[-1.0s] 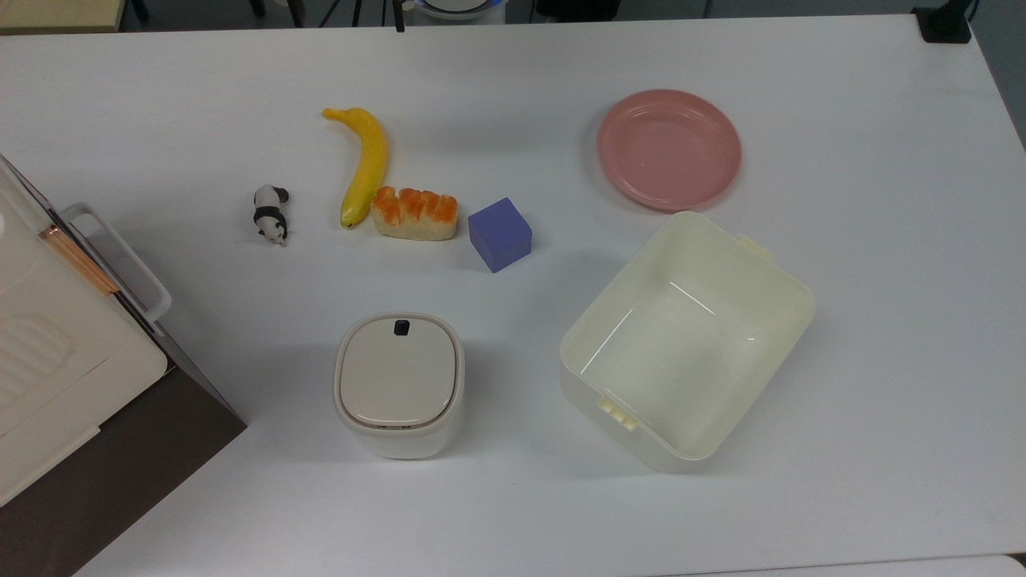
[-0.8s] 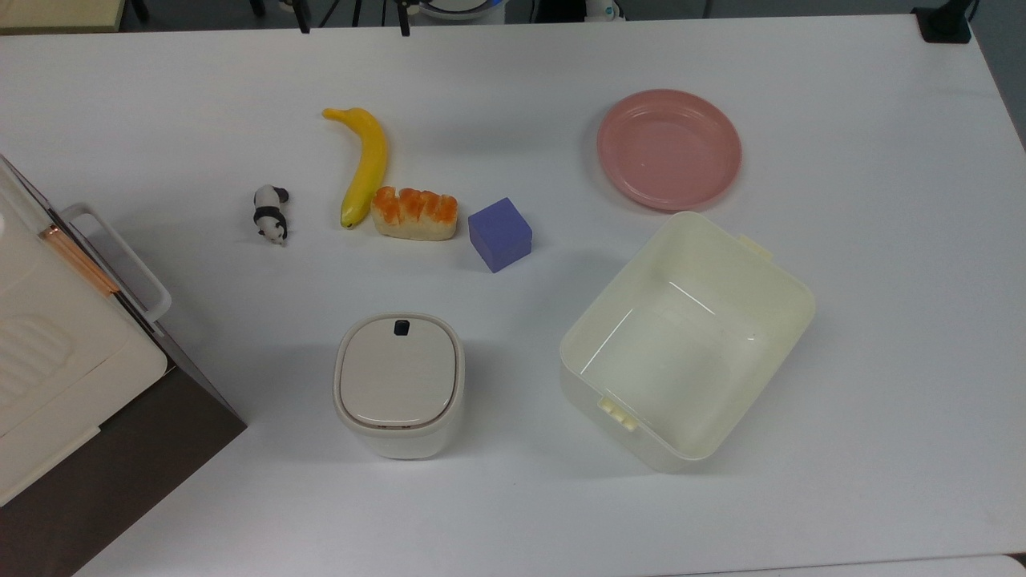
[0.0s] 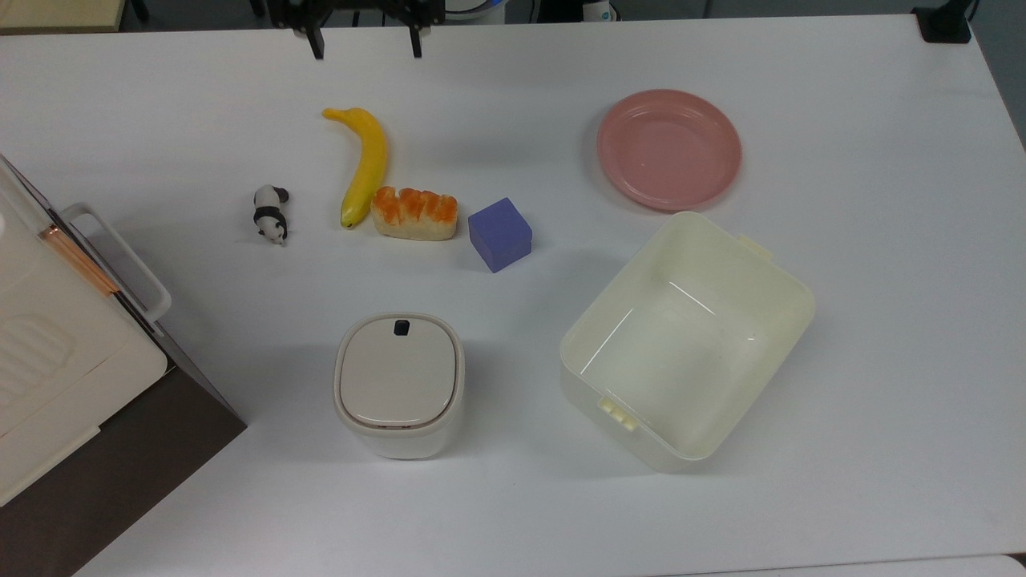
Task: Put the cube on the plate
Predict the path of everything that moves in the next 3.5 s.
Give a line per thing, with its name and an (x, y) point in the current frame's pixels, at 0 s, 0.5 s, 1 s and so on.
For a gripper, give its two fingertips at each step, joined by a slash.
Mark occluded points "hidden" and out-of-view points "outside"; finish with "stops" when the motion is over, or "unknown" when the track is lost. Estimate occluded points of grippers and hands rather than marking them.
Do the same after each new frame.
purple cube: (500, 234) (500, 234) (500, 234) (500, 234) (548, 202) (645, 152) (696, 135) (691, 147)
gripper: (324, 52)/(413, 50) (389, 135)/(467, 117) (470, 219)/(536, 195) (479, 250)/(531, 228) (518, 223)/(553, 205) (643, 167)/(674, 148) (685, 143)/(724, 114) (621, 144)/(683, 118)

